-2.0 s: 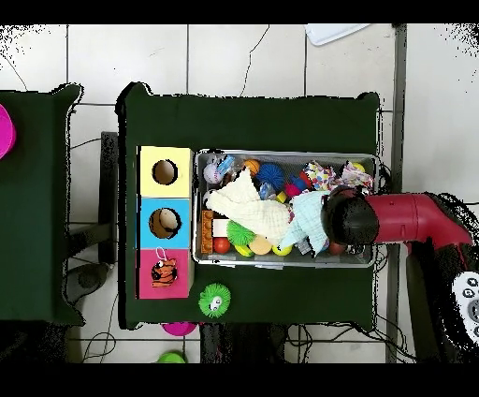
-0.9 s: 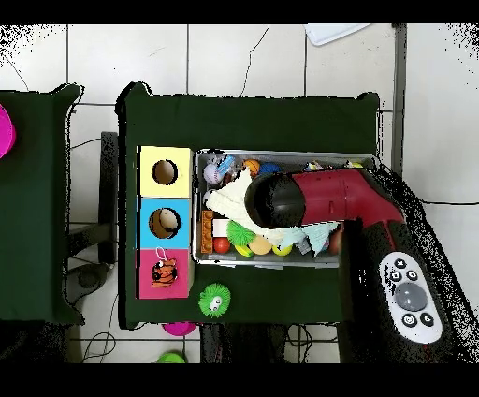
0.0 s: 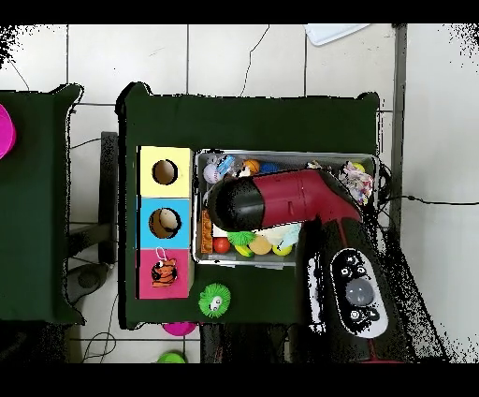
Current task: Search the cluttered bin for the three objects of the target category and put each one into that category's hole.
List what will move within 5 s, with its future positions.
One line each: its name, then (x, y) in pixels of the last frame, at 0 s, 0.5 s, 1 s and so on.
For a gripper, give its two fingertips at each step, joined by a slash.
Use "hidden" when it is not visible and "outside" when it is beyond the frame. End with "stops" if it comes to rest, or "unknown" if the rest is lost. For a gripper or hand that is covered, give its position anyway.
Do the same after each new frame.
cream cloth: (251, 207) (251, 207) (251, 207) (251, 207) (251, 208) (253, 208) (260, 208) (286, 206) (311, 204) (318, 205) (322, 206)
light blue cloth: (311, 220) (311, 220) (311, 220) (311, 220) (311, 220) (311, 220) (313, 220) (320, 220) (323, 224) (324, 228) (327, 231)
polka-dot cloth: hidden hidden hidden hidden hidden hidden hidden hidden (279, 203) (284, 203) (291, 204)
gripper: (254, 193)/(269, 186) (254, 202)/(268, 196) (254, 205)/(268, 199) (256, 207)/(269, 200) (260, 209)/(272, 203) (267, 206)/(267, 206) (274, 206)/(274, 206) (306, 205)/(306, 205) (338, 208)/(338, 208) (343, 207)/(343, 207) (348, 206)/(348, 206)

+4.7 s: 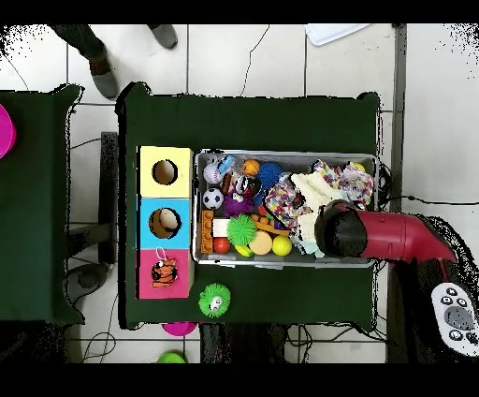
cream cloth: (319, 205) (325, 206) (332, 205) (335, 204) (323, 201) stops
light blue cloth: (325, 229) (329, 231) (334, 234) (335, 234) (326, 237) (326, 237) (326, 237) (326, 237) hidden hidden hidden
polka-dot cloth: (285, 203) (294, 205) (303, 208) (306, 208) (296, 212) stops
gripper: (345, 206)/(345, 206) (352, 206)/(352, 206) (363, 200)/(363, 200) (367, 198)/(367, 198) (354, 196)/(370, 192) (352, 194)/(368, 190) (326, 188)/(342, 183) (287, 189)/(301, 183) (262, 196)/(277, 191) (264, 206)/(279, 203) (260, 202)/(274, 199)

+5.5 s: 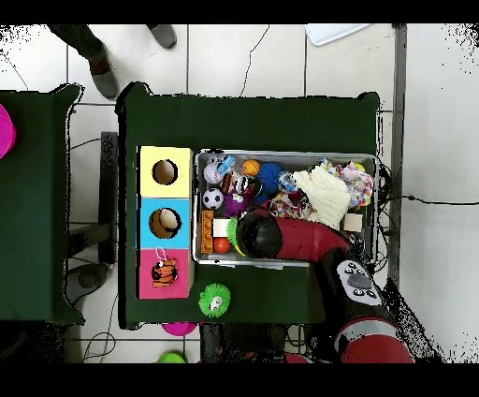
polka-dot cloth: (290, 212) (285, 213) (286, 213) (288, 213) (289, 213) (290, 213) (290, 213) (290, 212) (293, 211) (296, 210) (301, 210)
purple spiky ball: (238, 204) (237, 204) (235, 202) (235, 201) (235, 201) (236, 202) (237, 203) (240, 205) (247, 206) (257, 209) (268, 214)
gripper: (252, 214)/(266, 213) (240, 218)/(254, 218) (232, 214)/(245, 216) (224, 213)/(236, 215) (222, 211)/(234, 213) (227, 214)/(240, 214) (248, 215)/(248, 215) (253, 219)/(253, 219) (267, 221)/(267, 221) (281, 223)/(281, 223) (299, 225)/(299, 225)

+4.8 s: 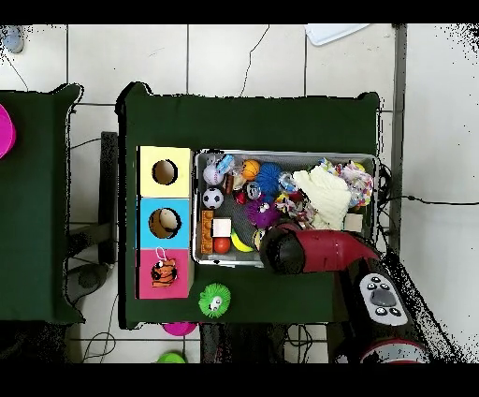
polka-dot cloth: (298, 210) (305, 210) (313, 210) (315, 210) (311, 211) (304, 213) (298, 217) (294, 221) stops
green spiky ball: hidden hidden hidden hidden (288, 245) (275, 245) (256, 246) (234, 247) (224, 251) (222, 252) hidden
purple spiky ball: (263, 213) (275, 215) (286, 216) (290, 217) (282, 215) (271, 213) (260, 213) (242, 216) (227, 219) (219, 218) (216, 215)
yellow ball: hidden hidden (286, 246) (287, 246) (284, 246) hidden hidden hidden hidden (266, 244) (266, 245)
round wooden block: (264, 239) (264, 239) (266, 240) (266, 240) (263, 240) (257, 239) (248, 236) hidden (249, 231) stops
gripper: (290, 224)/(290, 224) (304, 225)/(304, 225) (316, 227)/(316, 227) (319, 228)/(319, 228) (305, 228)/(305, 228) (285, 230)/(285, 230) (262, 232)/(262, 232) (242, 235)/(242, 235) (227, 239)/(227, 239) (215, 238)/(226, 239) (219, 239)/(233, 240)

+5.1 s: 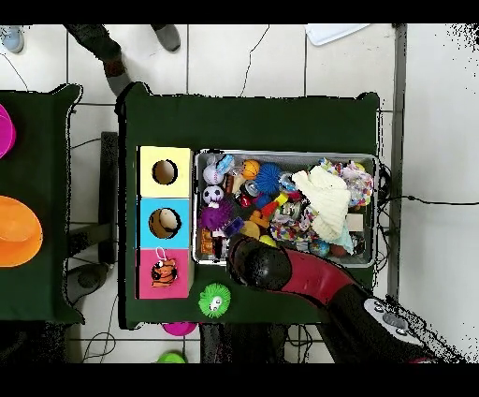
cream cloth: (325, 201) (325, 201) (325, 201) (325, 201) (325, 202) (325, 203) (322, 203) (317, 201) (316, 198) (314, 194) (308, 189)
light blue cloth: (338, 236) (338, 236) hidden hidden hidden (335, 237) (328, 239) (323, 239) (321, 237) (317, 233) (303, 229)
polka-dot cloth: (295, 223) (295, 223) (295, 223) (295, 223) (295, 224) (295, 225) (290, 227) (287, 227) (291, 224) (292, 222) (278, 216)
gripper: (223, 240)/(237, 241) (248, 237)/(262, 237) (272, 222)/(288, 221) (300, 212)/(315, 210) (333, 204)/(350, 202) (349, 210)/(365, 209) (338, 216)/(353, 215) (330, 219)/(344, 219) (329, 216)/(330, 216) (325, 214)/(325, 214) (307, 213)/(307, 213)

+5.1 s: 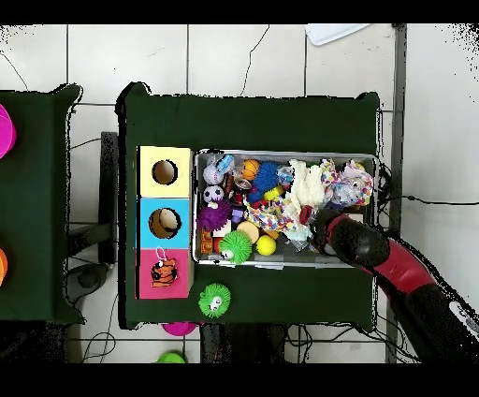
cream cloth: (306, 188) (289, 179) (262, 180) (249, 180) (249, 181) (247, 186) (252, 198) (256, 201) stops
light blue cloth: (299, 228) (277, 213) (254, 218) (243, 221) (243, 222) (245, 223) (248, 216) (252, 215) stops
polka-dot cloth: (275, 214) (255, 207) (236, 213) (226, 217) (227, 218) (226, 220) (229, 222) stops
gripper: (307, 214)/(307, 214) (294, 196)/(294, 196) (255, 200)/(255, 200) (247, 202)/(247, 202) (248, 204)/(249, 204) (243, 203)/(255, 206) (254, 222)/(267, 224) (280, 229)/(294, 231) (307, 217)/(322, 219) (338, 206)/(355, 207) (369, 193)/(386, 195)

